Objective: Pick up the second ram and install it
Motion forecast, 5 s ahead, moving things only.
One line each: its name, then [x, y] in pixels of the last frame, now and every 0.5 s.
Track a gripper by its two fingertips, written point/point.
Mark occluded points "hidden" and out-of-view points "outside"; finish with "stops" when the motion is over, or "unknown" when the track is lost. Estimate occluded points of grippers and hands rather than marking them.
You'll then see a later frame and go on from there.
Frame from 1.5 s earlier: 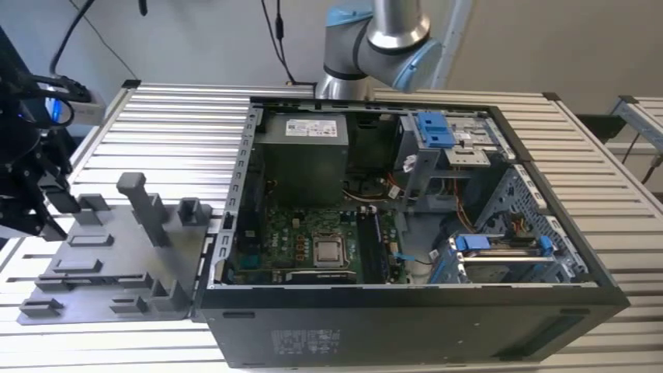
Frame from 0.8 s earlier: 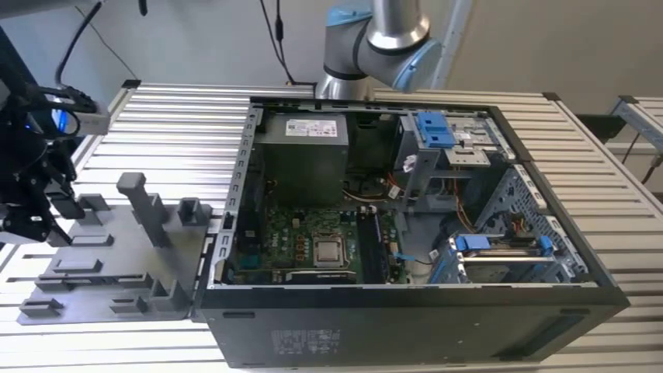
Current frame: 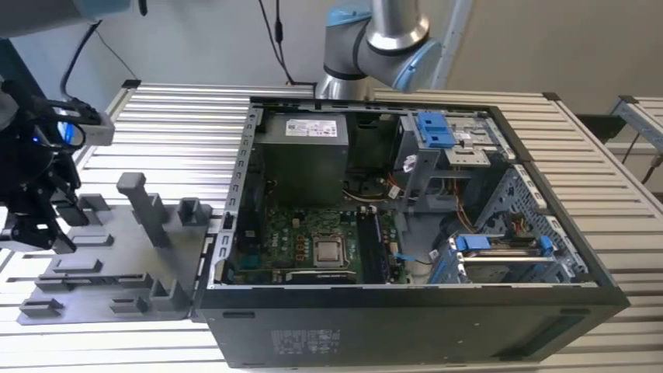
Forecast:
gripper: [81, 227]/[70, 253] [83, 231]/[73, 257] [83, 232]/[73, 257] [84, 234]/[74, 259] [86, 237]/[77, 262] [88, 241]/[79, 266] [89, 245]/[80, 270] [91, 250]/[83, 275] [94, 255]/[85, 280] [94, 258]/[86, 283] [94, 261]/[86, 286]

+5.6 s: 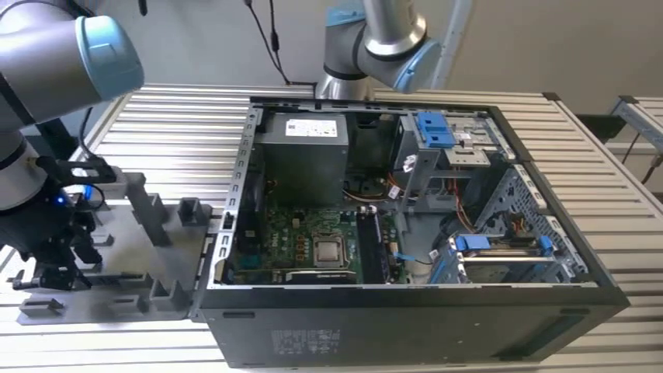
gripper: [96, 265]/[88, 289] [97, 267]/[89, 292] [96, 271]/[88, 296] [96, 271]/[88, 297] [96, 272]/[88, 296] [94, 278]/[90, 290] stops

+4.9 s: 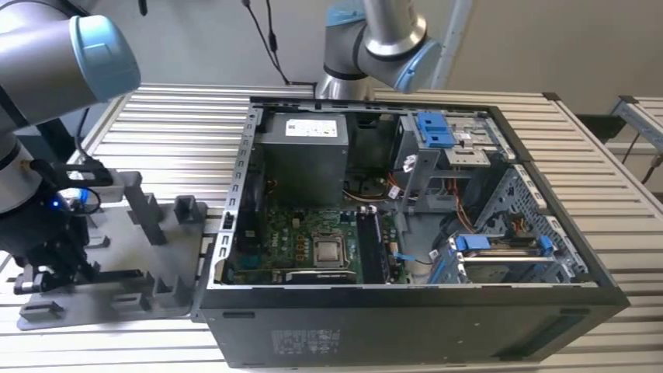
RAM stick: [90, 278] [86, 273] [82, 269] [79, 265] [77, 262] [74, 259] [70, 255] [66, 251] [62, 247] [57, 242] [53, 237]
gripper: [91, 281]/[90, 283] [86, 276]/[85, 279] [82, 272]/[81, 275] [78, 268]/[77, 271] [75, 264]/[74, 267] [72, 262]/[71, 265] [70, 259]/[68, 262] [66, 255]/[65, 258] [62, 251]/[60, 254] [56, 245]/[55, 248] [50, 239]/[49, 242]

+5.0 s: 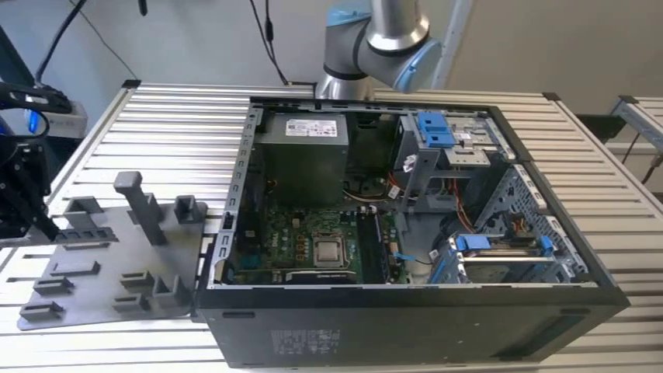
RAM stick: [53, 237] [47, 230] [41, 222] [34, 216] [25, 207] [15, 196] [3, 181] [1, 167] [0, 160] [0, 160] [12, 160]
gripper: [50, 239]/[49, 242] [44, 233]/[43, 236] [38, 226]/[36, 229] [31, 220]/[30, 223] [23, 212]/[21, 215] [13, 202]/[11, 205] outside outside outside outside outside

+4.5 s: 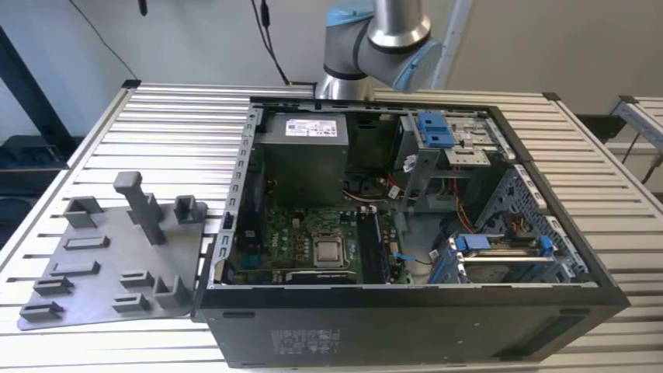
RAM stick: [0, 160] [12, 160] [23, 160] [35, 160] [55, 160] [81, 160] [103, 160] [127, 160] [151, 160] [176, 160] [200, 160]
gripper: outside outside [3, 162]/[0, 165] [25, 162]/[23, 165] [49, 162]/[47, 165] [73, 161]/[72, 165] [96, 161]/[95, 164] [119, 161]/[117, 164] [144, 161]/[142, 164] [168, 160]/[168, 163] [193, 160]/[192, 163]

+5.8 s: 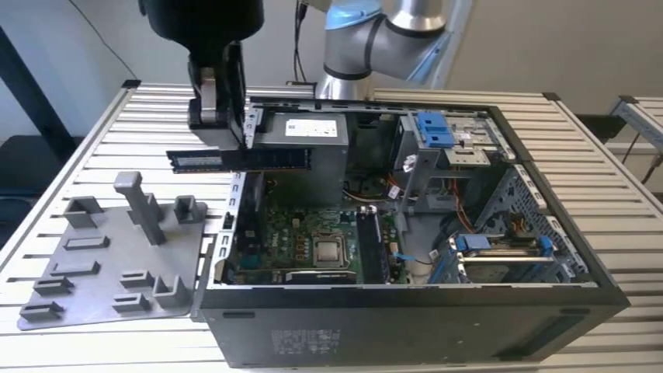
RAM stick: [239, 161] [263, 160] [287, 160] [311, 160] [333, 160] [355, 161] [379, 161] [395, 161] [409, 161] [421, 161] [421, 161]
gripper: [232, 160]/[231, 163] [255, 160]/[255, 163] [279, 159]/[279, 162] [302, 159]/[303, 162] [325, 159]/[325, 162] [347, 159]/[348, 162] [369, 158]/[370, 161] [387, 158]/[388, 161] [401, 158]/[402, 161] [413, 158]/[414, 161] [414, 157]/[415, 160]

